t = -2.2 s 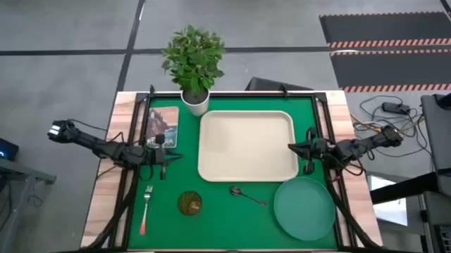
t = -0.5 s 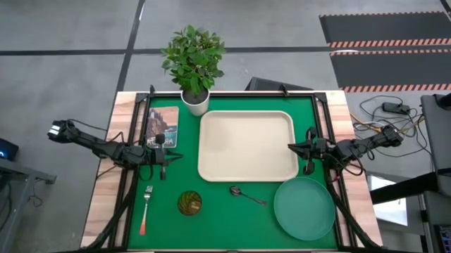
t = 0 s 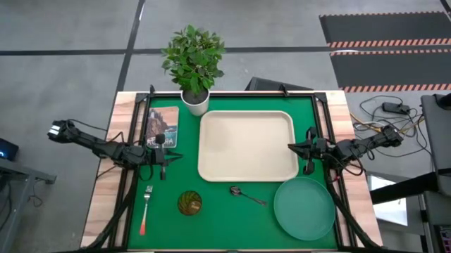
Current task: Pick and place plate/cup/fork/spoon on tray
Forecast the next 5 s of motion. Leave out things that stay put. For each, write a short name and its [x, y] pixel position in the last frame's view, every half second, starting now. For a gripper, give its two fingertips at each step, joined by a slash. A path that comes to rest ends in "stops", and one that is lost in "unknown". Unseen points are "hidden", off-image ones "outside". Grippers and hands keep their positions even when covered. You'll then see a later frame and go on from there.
robot's left gripper: [183, 157]/[183, 157] [183, 155]/[183, 155] [183, 154]/[183, 154] [181, 155]/[181, 155] [176, 146]/[176, 146] [196, 156]/[196, 156] [195, 175]/[195, 175] [191, 199]/[191, 199] [189, 196]/[189, 196] [190, 193]/[190, 193] [186, 187]/[186, 188]
robot's right gripper: [288, 147]/[288, 147] [288, 148]/[288, 148] [291, 148]/[291, 148] [292, 147]/[292, 147] [293, 146]/[293, 146] [300, 139]/[300, 139] [296, 144]/[296, 144] stops

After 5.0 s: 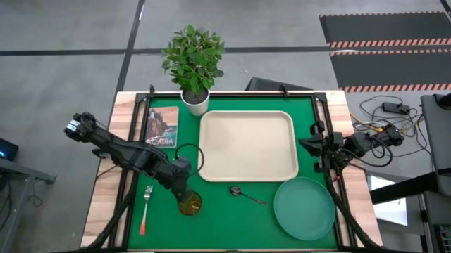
amber textured cup: [190, 202] [190, 202] [190, 202] [191, 203] [200, 197] [219, 159] [218, 135] [214, 129] stops
robot's left gripper: [186, 188]/[186, 189] [185, 186]/[189, 194] [186, 188]/[190, 197] [187, 192]/[188, 195] [196, 186]/[196, 186] [211, 147]/[211, 147] [209, 130]/[209, 130] [207, 120]/[207, 120] stops

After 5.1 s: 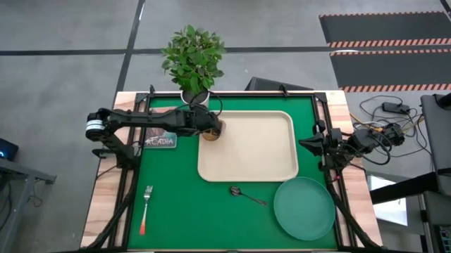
amber textured cup: [213, 129] [217, 124] [219, 120] [216, 120] stops
robot's left gripper: [205, 121]/[208, 122] [213, 115]/[217, 115] [211, 113]/[215, 113] [204, 115]/[208, 116] [204, 117]/[207, 119] [210, 145]/[212, 149] [213, 168]/[213, 173] [203, 163]/[203, 167] stops
robot's right gripper: [296, 144]/[296, 144] [296, 144]/[296, 144] [296, 144]/[296, 144] [296, 144]/[296, 144] [296, 144]/[296, 144] [284, 152]/[284, 152] [271, 178]/[271, 178] [278, 210]/[278, 210] [282, 231]/[282, 231] [279, 231]/[281, 229] [276, 227]/[282, 223]

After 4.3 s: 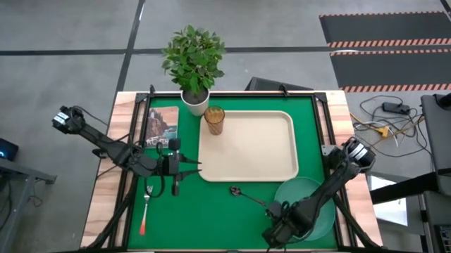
teal round plate: [304, 209] [304, 209] [304, 209] [304, 209] [302, 207] [286, 188] [270, 169] [254, 150] [252, 145] [251, 141] [250, 142]
robot's right gripper: [280, 232]/[280, 232] [276, 228]/[282, 223] [276, 225]/[280, 223] [279, 225]/[279, 225] [281, 224]/[281, 224] [275, 217]/[275, 217] [254, 190]/[254, 190] [250, 167]/[250, 167] [246, 165]/[246, 165] stops

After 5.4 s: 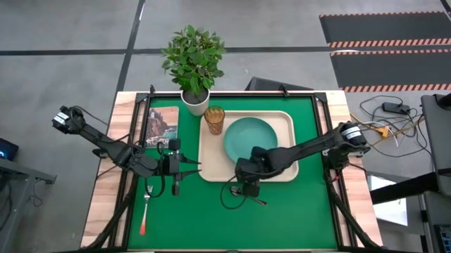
dark metal spoon: [246, 195] [246, 195] [246, 195] [246, 195] [246, 195] [246, 196] [246, 197] [248, 194] [267, 167] [285, 145] [286, 143]
robot's right gripper: [245, 178]/[247, 172] [240, 199]/[241, 192] [246, 206]/[247, 200] [250, 206]/[252, 200] [251, 202]/[252, 197] [247, 201]/[248, 196] [246, 200]/[247, 200] [243, 201]/[243, 201] [269, 159]/[269, 159] [283, 148]/[283, 148] [284, 145]/[284, 145]

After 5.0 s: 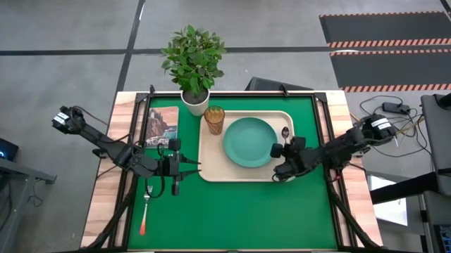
robot's left gripper: [201, 164]/[201, 169] [201, 164]/[201, 169] [201, 164]/[201, 169] [201, 164]/[201, 169] [201, 164]/[201, 169] [201, 162]/[201, 167] [203, 170]/[204, 173] [178, 182]/[181, 183] [148, 201]/[152, 202] stops
robot's right gripper: [284, 145]/[284, 145] [283, 145]/[284, 145] [283, 146]/[283, 146] [282, 146]/[286, 146] [273, 146]/[278, 145] [268, 158]/[270, 155] [261, 182]/[261, 181] [269, 179]/[269, 178] [284, 167]/[284, 166] stops

